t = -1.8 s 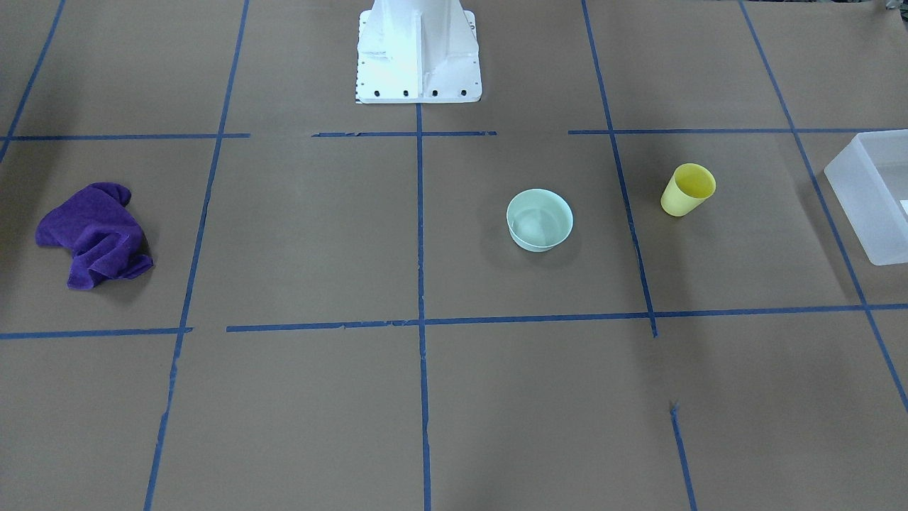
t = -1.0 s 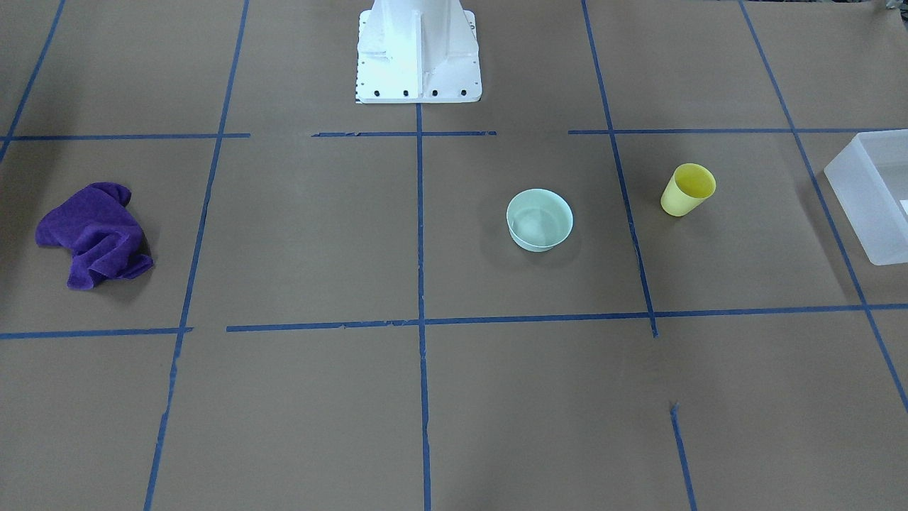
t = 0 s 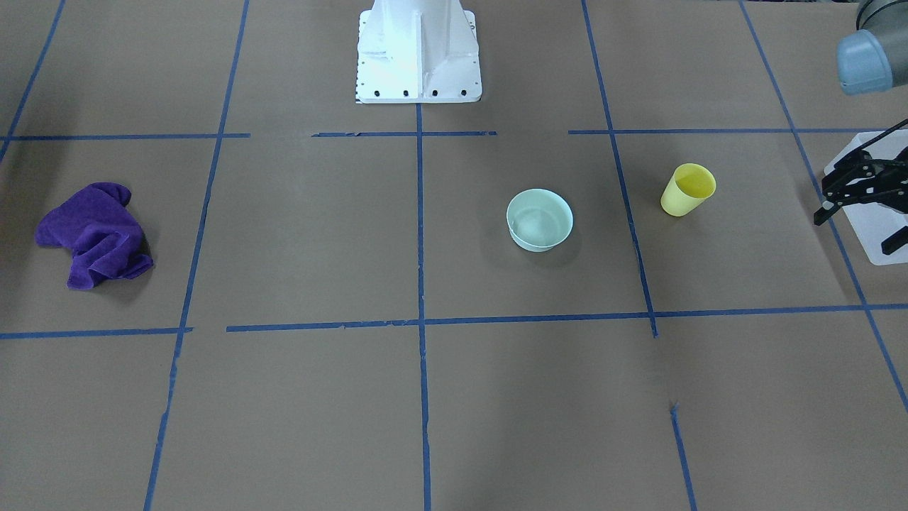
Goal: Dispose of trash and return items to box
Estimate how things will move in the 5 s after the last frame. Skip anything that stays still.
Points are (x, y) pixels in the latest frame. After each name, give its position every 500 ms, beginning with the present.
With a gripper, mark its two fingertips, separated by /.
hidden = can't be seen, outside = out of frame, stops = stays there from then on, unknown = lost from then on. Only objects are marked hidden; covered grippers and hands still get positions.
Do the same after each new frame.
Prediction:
yellow cup: (687, 190) (687, 190) (687, 190) (687, 190) (687, 190) (687, 190) (687, 190) (687, 190) (722, 186) (763, 181) (805, 177)
robot's left gripper: (880, 250)/(817, 223) (827, 223)/(766, 205) (791, 190)/(739, 178) (748, 199)/(702, 192) (739, 199)/(692, 191) (739, 192)/(694, 184) (735, 191)/(690, 183) (724, 192)/(690, 186) (706, 192)/(705, 191) (744, 189)/(743, 189) (826, 179)/(824, 178)

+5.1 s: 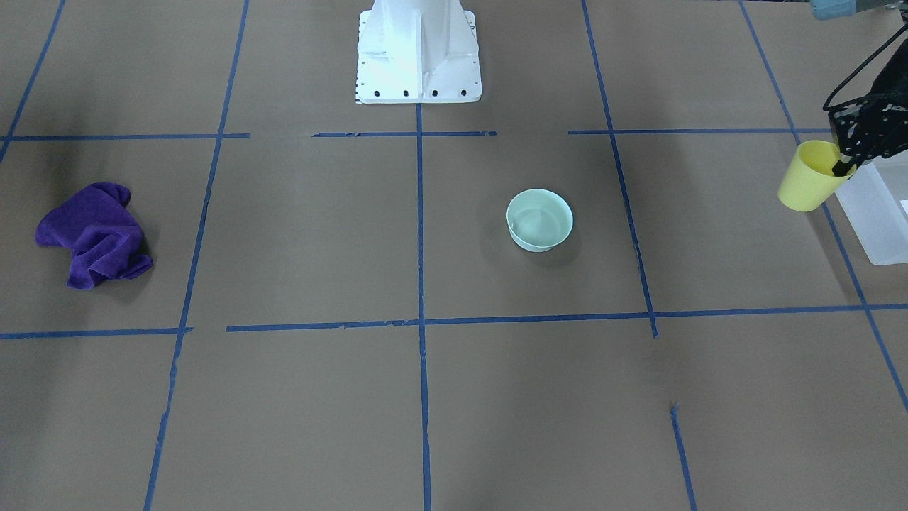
yellow cup: (812, 176) hidden hidden hidden hidden hidden hidden hidden (904, 174) (898, 177) (892, 183)
purple cloth: (95, 236) (95, 236) (93, 235) (88, 232) (83, 230) (72, 228) (50, 225) (28, 222) (12, 220) (9, 219) hidden
robot's left gripper: (840, 178)/(838, 177) outside outside outside outside outside outside outside outside outside outside
robot's right gripper: outside (133, 237)/(81, 235) (160, 244)/(110, 243) (132, 248)/(115, 247) (83, 230)/(81, 230) (11, 192)/(10, 192) outside outside outside outside outside

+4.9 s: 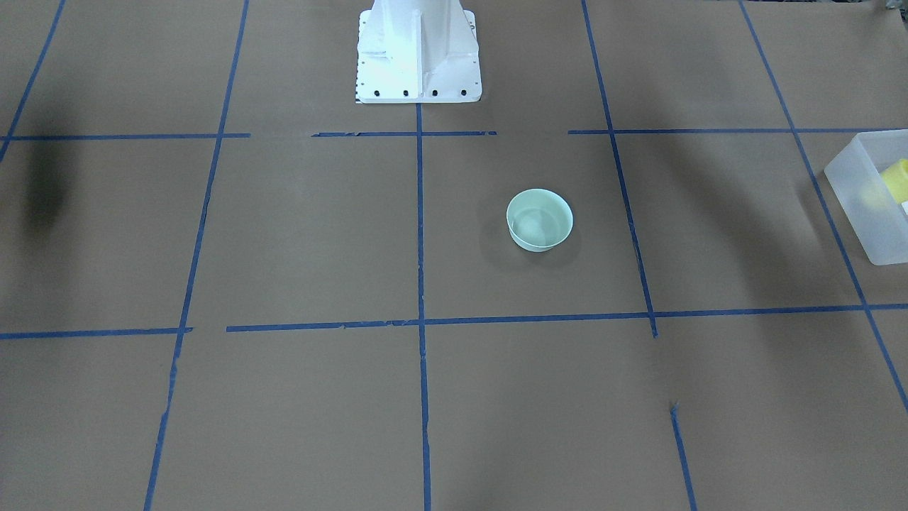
pale green bowl: (539, 220) (539, 220) (539, 220) (539, 220) (539, 220) (539, 220) (539, 220) (539, 220) (539, 220) (537, 211) (535, 198)
robot's left gripper: outside outside outside outside (867, 205)/(802, 190) (668, 205)/(616, 196) (603, 196)/(556, 195) (588, 207)/(545, 210) (576, 214)/(543, 217) (570, 218)/(554, 219) (561, 200)/(560, 200)

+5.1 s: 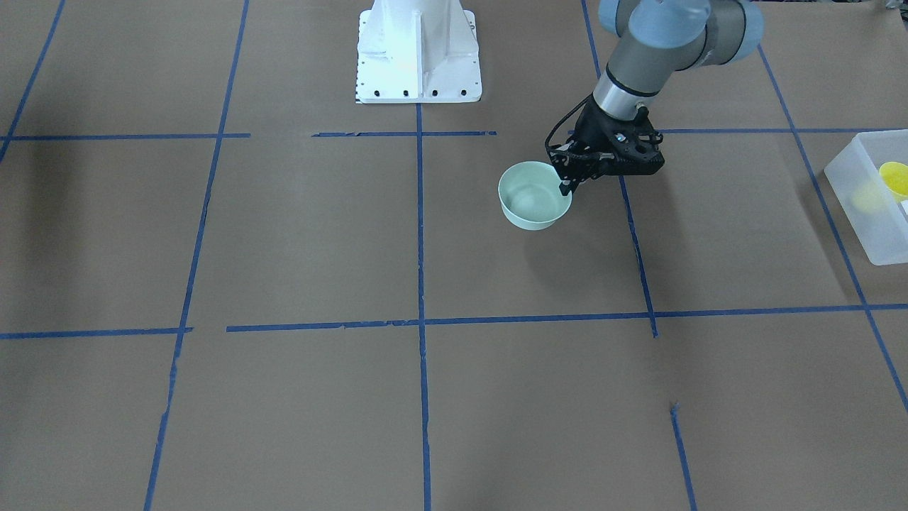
pale green bowl: (535, 196) (600, 191) (745, 197) hidden hidden hidden hidden hidden hidden hidden hidden
robot's left gripper: (564, 194)/(564, 194) (627, 190)/(625, 190) (767, 204)/(766, 205) outside outside outside outside outside outside outside outside

